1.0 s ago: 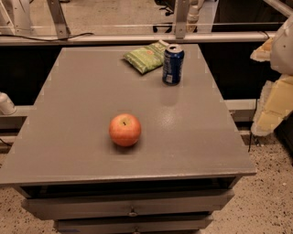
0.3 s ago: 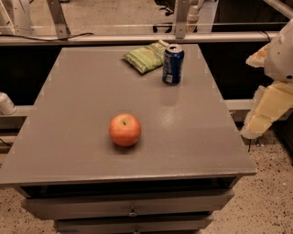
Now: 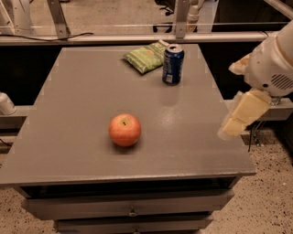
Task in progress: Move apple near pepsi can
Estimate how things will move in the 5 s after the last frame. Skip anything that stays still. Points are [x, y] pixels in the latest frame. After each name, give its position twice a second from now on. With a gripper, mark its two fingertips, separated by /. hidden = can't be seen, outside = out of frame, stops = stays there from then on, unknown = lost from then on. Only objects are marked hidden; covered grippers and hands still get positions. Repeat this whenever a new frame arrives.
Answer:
red apple: [125, 130] [125, 130] [125, 130] [125, 130] [125, 130] [125, 131] [123, 133] [154, 119] [198, 94] [200, 88] [201, 82]
robot gripper with yellow fingers: [223, 136]/[230, 68] [189, 139]/[203, 75] [158, 146]/[176, 83] [133, 157]/[154, 94] [113, 164]/[136, 102] [106, 156]/[125, 111] [110, 145]/[122, 116] [141, 131]/[152, 102] [185, 106]/[197, 78] [187, 99]/[199, 72] [188, 92]/[201, 67]

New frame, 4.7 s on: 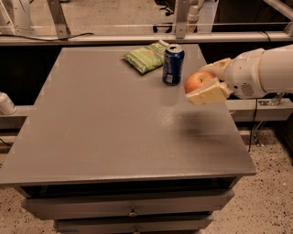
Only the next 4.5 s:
red apple: [201, 86] [201, 80] [202, 75] [202, 72] [198, 75] [196, 76] stops
robot gripper with yellow fingers: [187, 97]/[200, 70] [188, 89]/[201, 65] [189, 82]/[203, 61] [189, 78]/[203, 59] [186, 80]/[199, 62] [183, 81]/[198, 64] [183, 81]/[197, 65] [186, 84]/[207, 60] [189, 87]/[216, 56] [191, 89]/[223, 53]

